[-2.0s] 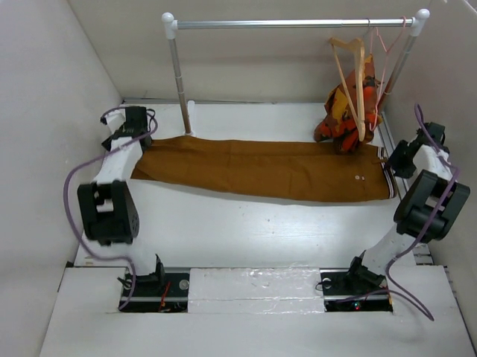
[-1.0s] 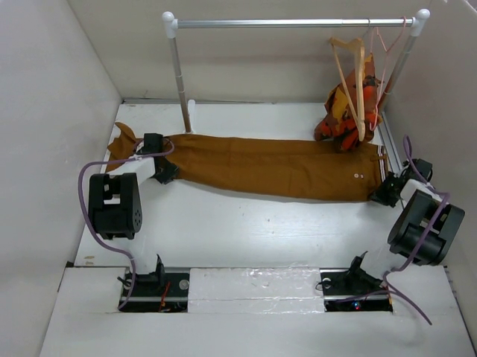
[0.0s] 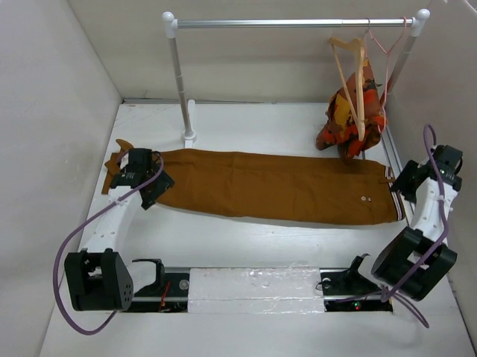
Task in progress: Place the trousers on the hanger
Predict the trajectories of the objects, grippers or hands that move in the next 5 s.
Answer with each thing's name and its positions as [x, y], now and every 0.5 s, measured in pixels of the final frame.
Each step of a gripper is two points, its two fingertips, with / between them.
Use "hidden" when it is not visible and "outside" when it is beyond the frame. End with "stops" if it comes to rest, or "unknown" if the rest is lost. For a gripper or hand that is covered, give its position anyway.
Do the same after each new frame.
brown trousers: [261, 185] [262, 185] [262, 185] [261, 185] [261, 185] [261, 185] [261, 184] [261, 184] [255, 183] [256, 175] [257, 172]
robot's left gripper: [154, 201]/[170, 186] [141, 166]/[154, 154] [141, 169]/[153, 158] [120, 172]/[130, 160] [126, 166]/[135, 156] [124, 156]/[135, 144] [130, 149]/[137, 143] [128, 151]/[130, 150] [91, 155]/[92, 153] [111, 142]/[113, 141] [113, 152]/[131, 140]
robot's right gripper: [393, 190]/[404, 197] [388, 173]/[399, 179] [379, 182]/[383, 184] [387, 177]/[387, 177] [386, 177]/[386, 177] [385, 177]/[385, 177] [385, 176]/[385, 176] [386, 169]/[386, 169] [391, 166]/[391, 166] [391, 151]/[391, 151] [381, 147]/[385, 149]

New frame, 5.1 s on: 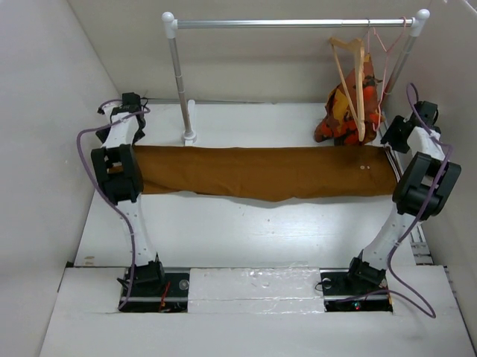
brown trousers: [257, 172] [257, 173] [257, 170] [257, 170] [257, 170] [254, 171] [250, 173] [250, 173] [250, 172] [254, 175] [250, 194]
robot's left gripper: [111, 157]/[130, 144] [115, 178]/[127, 162] [121, 152]/[130, 138] [121, 176]/[129, 163] [128, 167]/[133, 159] [123, 154]/[125, 152] [101, 176]/[119, 156] [173, 155]/[179, 152] [171, 168]/[178, 164] [159, 171]/[165, 167] [132, 206]/[139, 199]
robot's right gripper: [383, 143]/[392, 148] [381, 145]/[386, 148] [382, 137]/[393, 142] [370, 150]/[370, 150] [329, 161]/[335, 161] [315, 169]/[321, 168] [309, 177]/[312, 176] [339, 185]/[353, 188] [347, 191]/[360, 201] [359, 200]/[359, 200] [352, 216]/[365, 226]

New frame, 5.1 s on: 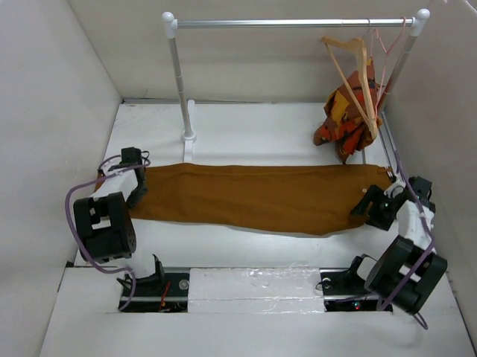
brown trousers: [250, 197] [250, 197] [250, 197] [250, 194] [239, 197] [219, 190] [254, 184] [238, 191] [221, 198] [213, 202] [213, 202]
robot's left gripper: [130, 207]/[137, 200] [193, 174]/[209, 167] [216, 190]/[225, 188] [219, 195]/[221, 195] [219, 197]/[221, 197] [218, 204]/[220, 204] [258, 215]/[260, 216] [231, 184]/[233, 183] [138, 104]/[141, 102] [147, 143]/[154, 137] [159, 193]/[164, 187]
robot's right gripper: [351, 212]/[365, 221] [380, 201]/[393, 214] [390, 210]/[398, 226] [387, 203]/[387, 203] [343, 190]/[343, 191] [309, 139]/[310, 139] [360, 102]/[362, 102] [299, 106]/[300, 106] [174, 157]/[175, 156] [216, 183]/[216, 183] [265, 219]/[265, 219]

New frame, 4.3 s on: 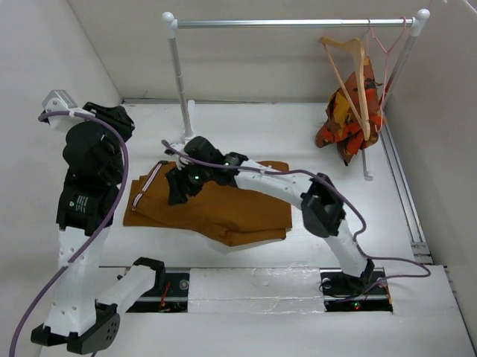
wooden hanger: [353, 74] [354, 74] [354, 74] [355, 74] [355, 74] [355, 74] [351, 72] [357, 71] [349, 92] [331, 120] [316, 142]
robot's left gripper: [118, 112]/[124, 106] [175, 186]/[182, 182] [147, 198]/[151, 192] [217, 154]/[219, 153] [252, 185]/[254, 185] [252, 185]/[254, 185] [253, 169]/[262, 169] [266, 130]/[280, 130] [283, 122]/[298, 121] [306, 114]/[323, 113] [308, 132]/[322, 132]
robot's right gripper: [170, 202]/[179, 194] [250, 203]/[250, 203] [271, 226]/[271, 226] [274, 147]/[274, 147] [359, 76]/[382, 70] [359, 103]/[371, 101] [359, 99]/[361, 98] [371, 89]/[373, 88] [362, 106]/[364, 106] [338, 137]/[340, 136] [324, 155]/[326, 154]

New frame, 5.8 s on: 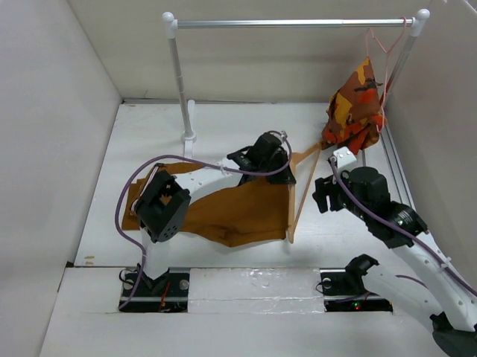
brown trousers: [213, 202] [213, 202] [213, 202] [211, 204] [233, 192] [239, 195] [240, 195] [243, 193] [260, 190] [257, 189] [255, 183]
wooden hanger: [300, 182] [291, 198] [285, 196] [285, 193] [270, 190] [256, 192] [252, 192] [248, 191] [243, 189] [253, 186] [252, 174]
robot's left gripper: [294, 182]/[296, 181] [287, 198]/[290, 198] [278, 197]/[281, 196] [279, 192]/[282, 191] [266, 193]/[269, 192] [249, 191]/[252, 191] [249, 191]/[252, 191] [242, 188]/[245, 188] [241, 187]/[244, 187] [254, 185]/[257, 185] [250, 174]/[254, 174]
robot's right gripper: [314, 193]/[331, 185] [303, 200]/[303, 200] [281, 191]/[287, 189] [278, 195]/[278, 195] [307, 171]/[307, 171] [310, 179]/[323, 178] [294, 221]/[309, 221] [314, 209]/[314, 209] [325, 210]/[325, 210] [321, 211]/[321, 211] [298, 185]/[311, 180]

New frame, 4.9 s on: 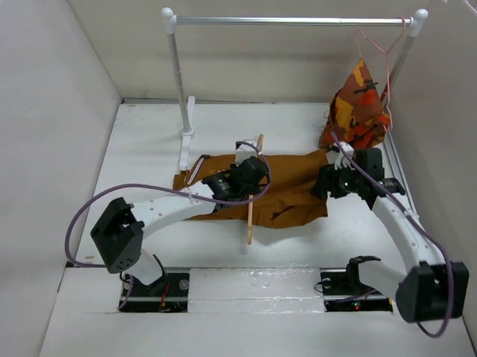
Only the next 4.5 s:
brown trousers: [256, 187] [250, 164] [267, 167] [263, 158] [273, 152] [300, 120] [308, 108] [307, 114] [300, 124] [297, 108]
wooden hanger: [253, 184] [250, 134] [252, 134] [252, 130] [268, 121] [300, 84] [308, 70] [307, 77] [313, 77] [311, 73]
robot's left gripper: [252, 180]/[255, 180] [247, 125]/[251, 125] [253, 123]/[257, 123] [250, 127]/[254, 128] [234, 98]/[261, 96] [220, 123]/[246, 121] [228, 148]/[252, 147] [229, 153]/[253, 153] [227, 144]/[251, 142] [205, 140]/[228, 134]
robot's right gripper: [310, 192]/[323, 189] [281, 165]/[297, 158] [235, 162]/[247, 156] [231, 165]/[233, 165] [249, 149]/[251, 150] [281, 101]/[283, 103] [287, 86]/[287, 88] [287, 95]/[288, 97] [301, 83]/[311, 87] [335, 122]/[360, 114]

